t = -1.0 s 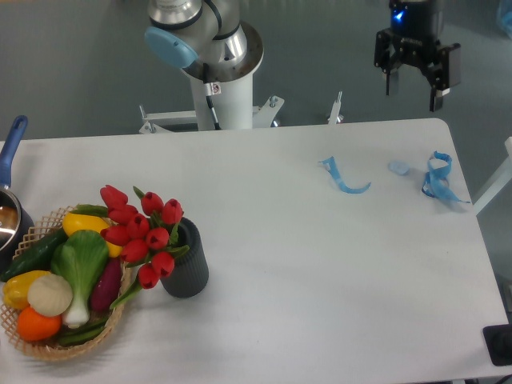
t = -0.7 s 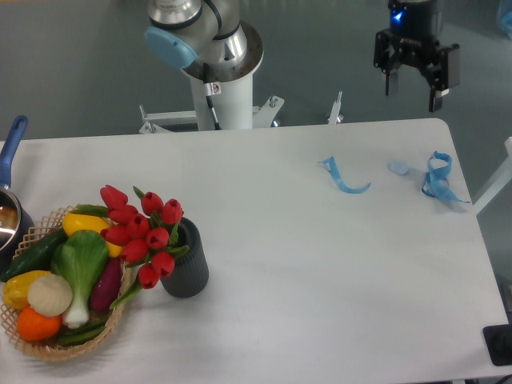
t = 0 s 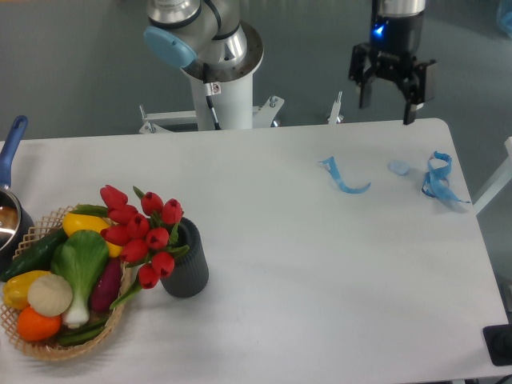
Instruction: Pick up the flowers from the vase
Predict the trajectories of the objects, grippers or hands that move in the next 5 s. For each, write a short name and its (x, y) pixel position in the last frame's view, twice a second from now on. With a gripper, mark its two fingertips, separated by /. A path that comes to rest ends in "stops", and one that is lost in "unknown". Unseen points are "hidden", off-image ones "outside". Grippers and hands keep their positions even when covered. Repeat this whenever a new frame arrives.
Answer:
red tulip bouquet: (145, 237) (145, 237) (145, 237) (145, 237) (145, 237) (145, 237) (145, 237) (145, 237) (146, 239) (145, 230) (135, 206)
gripper: (406, 121)/(366, 106) (368, 148)/(322, 133) (309, 191)/(266, 168) (245, 209)/(207, 179) (210, 225)/(176, 191) (192, 241)/(161, 205) (176, 254)/(149, 216) (167, 255)/(150, 231) (165, 252)/(154, 236) (165, 244)/(153, 229) (149, 226)/(135, 210)

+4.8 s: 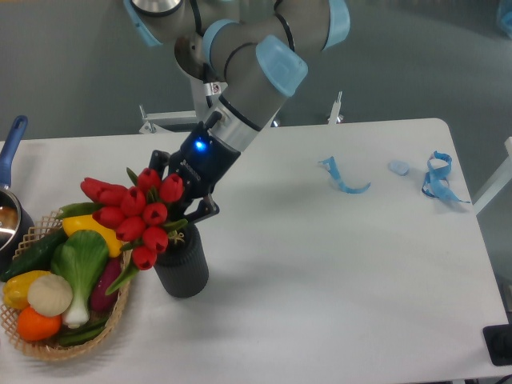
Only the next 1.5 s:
red tulip bouquet: (138, 215) (130, 194) (218, 185) (307, 177)
gripper: (155, 233)/(142, 217) (145, 217)/(129, 201) (169, 185)/(148, 169) (308, 183)/(283, 172)

